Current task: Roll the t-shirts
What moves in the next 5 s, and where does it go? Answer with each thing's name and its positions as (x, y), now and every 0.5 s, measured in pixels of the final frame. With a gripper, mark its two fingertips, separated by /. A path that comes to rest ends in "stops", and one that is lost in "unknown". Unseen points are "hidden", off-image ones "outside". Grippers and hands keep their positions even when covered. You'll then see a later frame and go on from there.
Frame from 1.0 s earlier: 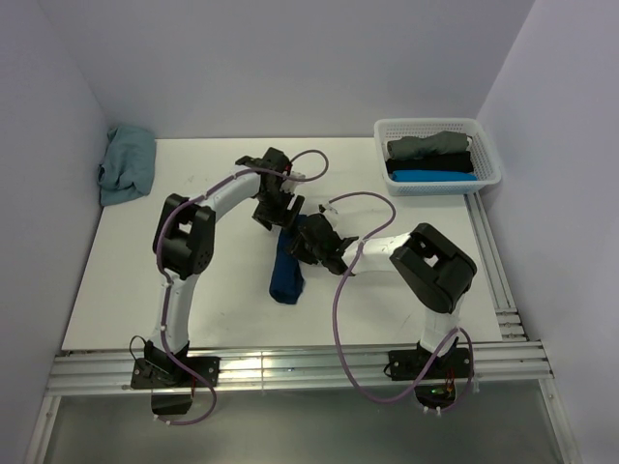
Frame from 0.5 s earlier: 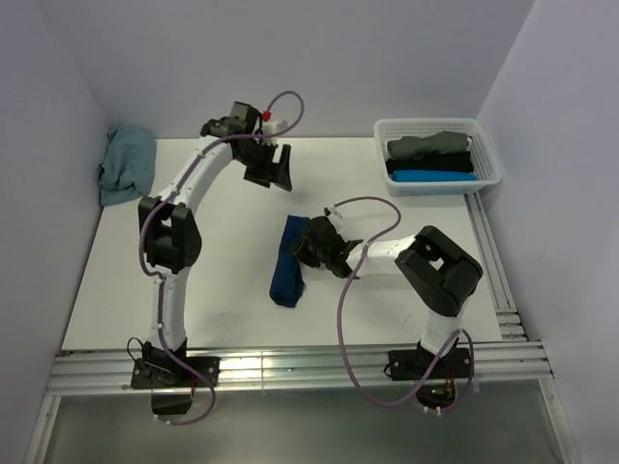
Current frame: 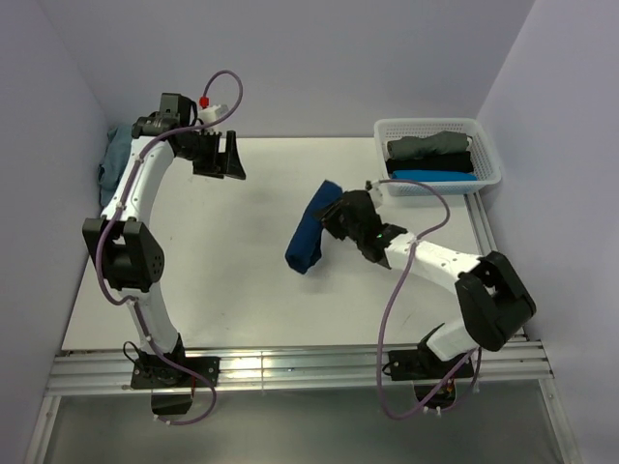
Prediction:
navy rolled t-shirt: (313, 226) (391, 178) (422, 156) stops
robot's left gripper: (225, 176)/(245, 177) (228, 183)/(247, 184) (229, 184)/(248, 185) (231, 187)/(249, 187) (232, 183)/(250, 184) (235, 181)/(252, 181) stops
robot's right gripper: (316, 213)/(320, 218) (427, 150)/(428, 157) (432, 149)/(433, 155) (438, 145)/(438, 151) (434, 145)/(434, 156) (432, 148)/(433, 165) (431, 148)/(432, 169) (430, 147)/(431, 167) (429, 146)/(429, 155) (425, 152)/(425, 154) (426, 145)/(426, 152)

